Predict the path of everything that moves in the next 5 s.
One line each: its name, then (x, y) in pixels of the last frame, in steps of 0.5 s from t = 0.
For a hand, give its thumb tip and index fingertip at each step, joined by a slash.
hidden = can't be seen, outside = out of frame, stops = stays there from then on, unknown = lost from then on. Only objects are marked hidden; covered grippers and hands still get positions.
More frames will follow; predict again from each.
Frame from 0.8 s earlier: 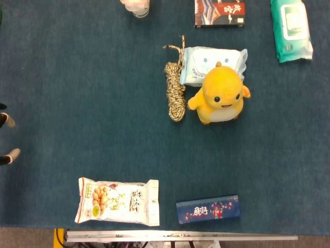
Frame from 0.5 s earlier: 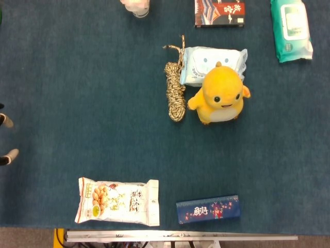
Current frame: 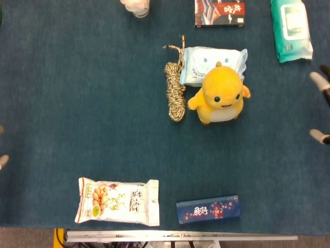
right robot hand: (311, 132)/(312, 74) (263, 124)/(249, 69) (219, 117)/(200, 65) (218, 117)/(197, 65) (210, 122)/(188, 74) (211, 121)/(187, 73) (211, 119)/(188, 72) (210, 120)/(187, 72) (211, 118)/(187, 69) (220, 112)/(199, 63) (219, 114)/(198, 64)

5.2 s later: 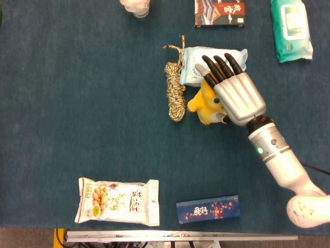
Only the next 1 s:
right robot hand: (218, 116)/(196, 66) (235, 120)/(209, 71) (296, 126)/(272, 74)

